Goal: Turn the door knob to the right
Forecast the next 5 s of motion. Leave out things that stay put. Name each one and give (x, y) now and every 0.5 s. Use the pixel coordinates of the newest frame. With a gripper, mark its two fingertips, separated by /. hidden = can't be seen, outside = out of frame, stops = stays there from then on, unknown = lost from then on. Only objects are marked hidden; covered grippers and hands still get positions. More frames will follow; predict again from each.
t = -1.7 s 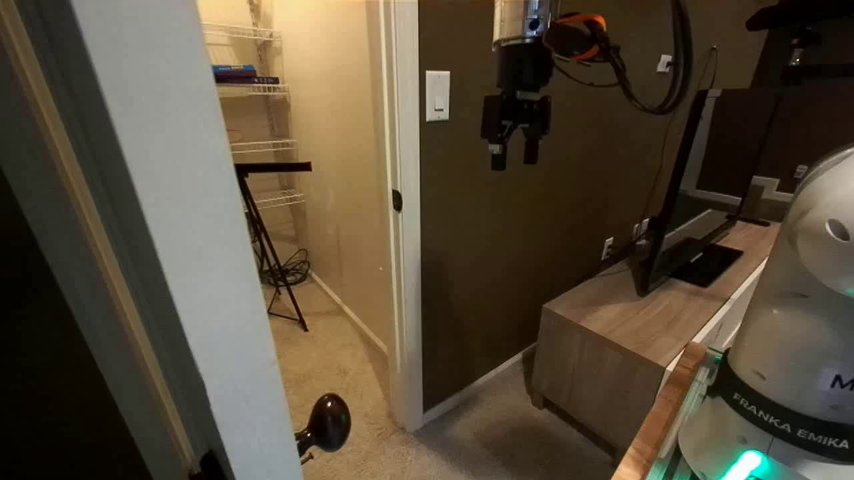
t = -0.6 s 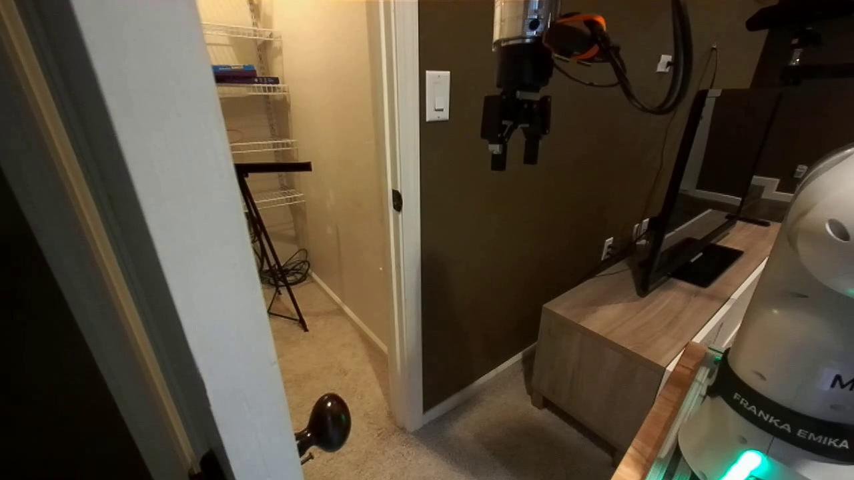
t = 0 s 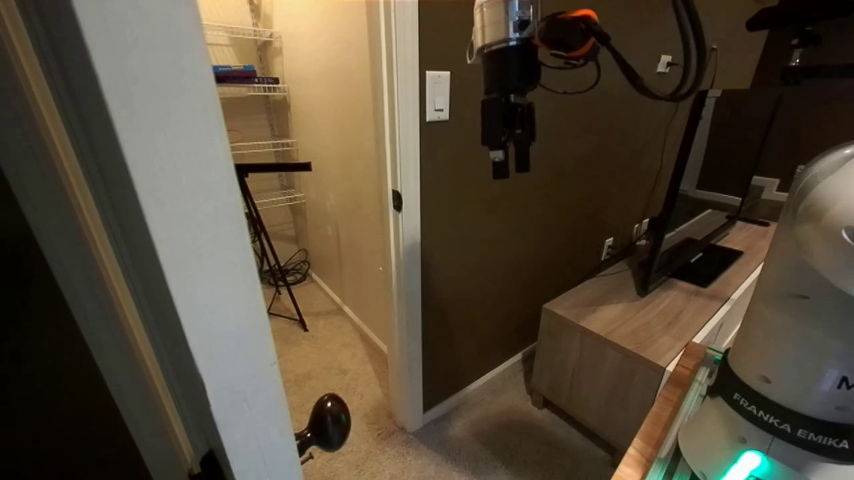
gripper: (523, 171)/(502, 178) (494, 214)/(488, 224) (491, 263)/(500, 285) (491, 261)/(500, 283) (476, 271)/(498, 296) (432, 276)/(471, 310) (405, 294)/(448, 331) (392, 311)/(442, 352) (345, 351)/(399, 400) (320, 392)/(372, 442) (311, 421)/(342, 453)

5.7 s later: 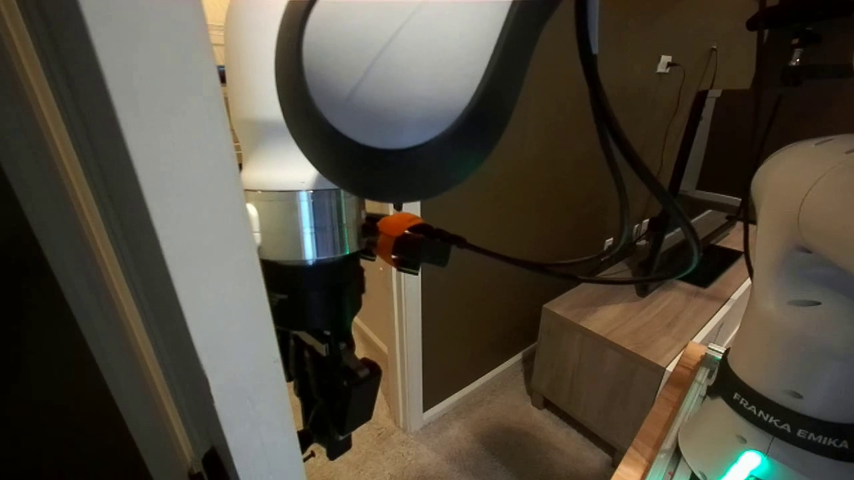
black door knob: (327, 423) (346, 412) (350, 408) (347, 411) (342, 418) (344, 415) (341, 418) (339, 420) (340, 417) (341, 413) (343, 409)
white door: (180, 227) (207, 227) (212, 227) (208, 227) (200, 227) (205, 227) (199, 227) (196, 227) (198, 227) stops
gripper: (316, 426)/(338, 449) (337, 416)/(357, 430) (343, 418)/(360, 425) (344, 424)/(357, 425) (337, 435)/(351, 431) (339, 433)/(358, 424) (334, 437)/(354, 428) (332, 439)/(350, 430) (334, 438)/(344, 432) (336, 437)/(336, 430) (332, 431)/(330, 408)

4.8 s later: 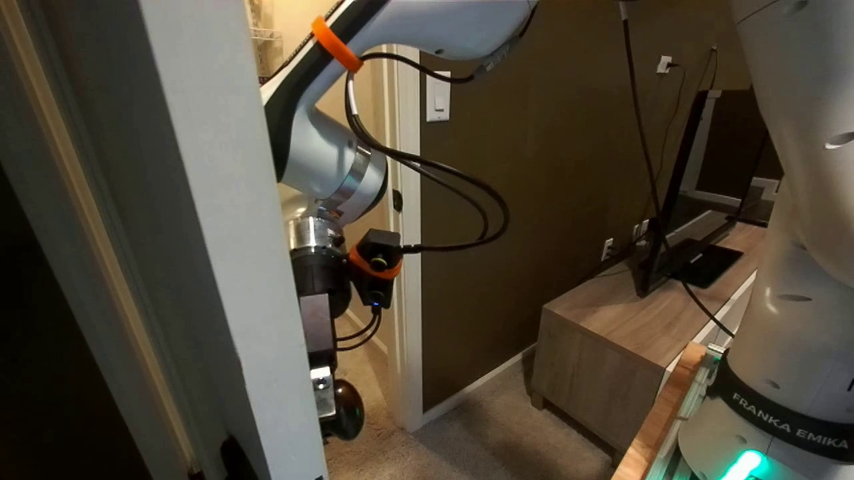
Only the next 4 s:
gripper: (334, 436)/(332, 423) (335, 415)/(338, 382) (357, 324)/(379, 303) (362, 254)/(392, 243) (393, 198)/(421, 194) (392, 209)/(419, 204) stops

